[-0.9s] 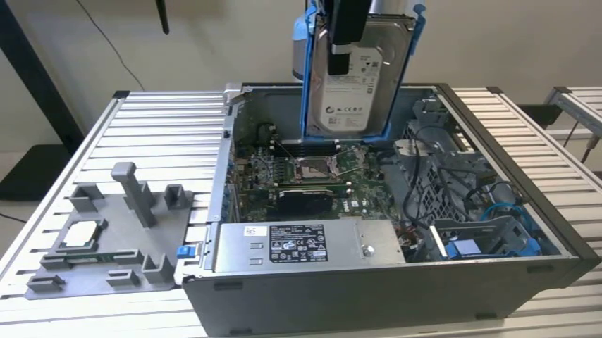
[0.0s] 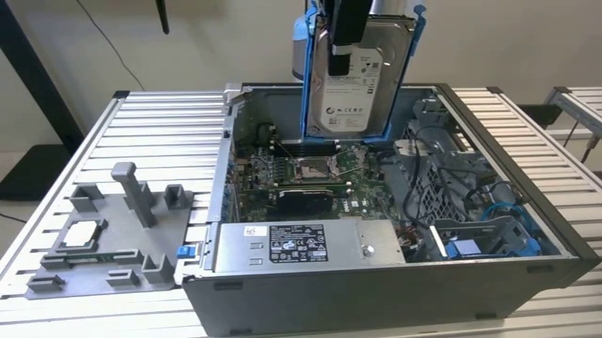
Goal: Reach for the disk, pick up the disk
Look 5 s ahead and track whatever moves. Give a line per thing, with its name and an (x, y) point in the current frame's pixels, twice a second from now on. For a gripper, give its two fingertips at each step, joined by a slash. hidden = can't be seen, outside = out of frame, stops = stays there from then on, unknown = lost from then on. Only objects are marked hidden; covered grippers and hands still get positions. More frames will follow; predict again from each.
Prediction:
hard disk in blue caddy: (356, 80) (360, 83) (365, 86) (370, 89) (375, 92) (385, 96) (391, 98) (399, 103) (407, 109) (415, 114) (421, 118)
gripper: (350, 89)/(350, 89) (352, 92)/(352, 92) (356, 96)/(356, 96) (363, 99)/(363, 99) (370, 103)/(370, 103) (378, 107)/(378, 107) (385, 110)/(385, 110) (392, 114)/(392, 114) (399, 119)/(399, 119) (405, 124)/(405, 124) (410, 128)/(410, 128)

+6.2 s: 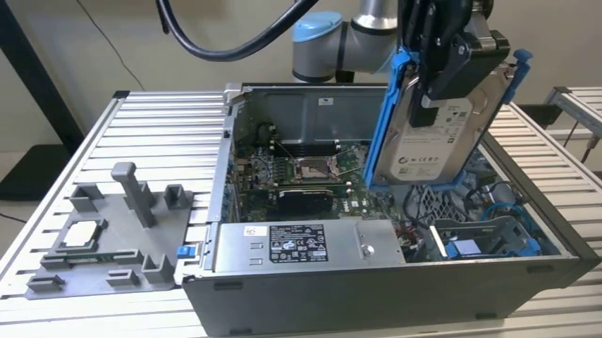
hard disk in blue caddy: (437, 126) (446, 132) (457, 139) (468, 146) (480, 152) (495, 159) (508, 163) (521, 167) (530, 171) (535, 174) (538, 176)
gripper: (424, 138)/(424, 138) (430, 143)/(430, 143) (438, 152)/(438, 152) (448, 160)/(448, 160) (460, 165)/(460, 165) (474, 167)/(474, 167) (486, 171)/(486, 171) (494, 175)/(494, 175) (502, 179)/(502, 179) (506, 182)/(506, 182) (506, 182)/(506, 182)

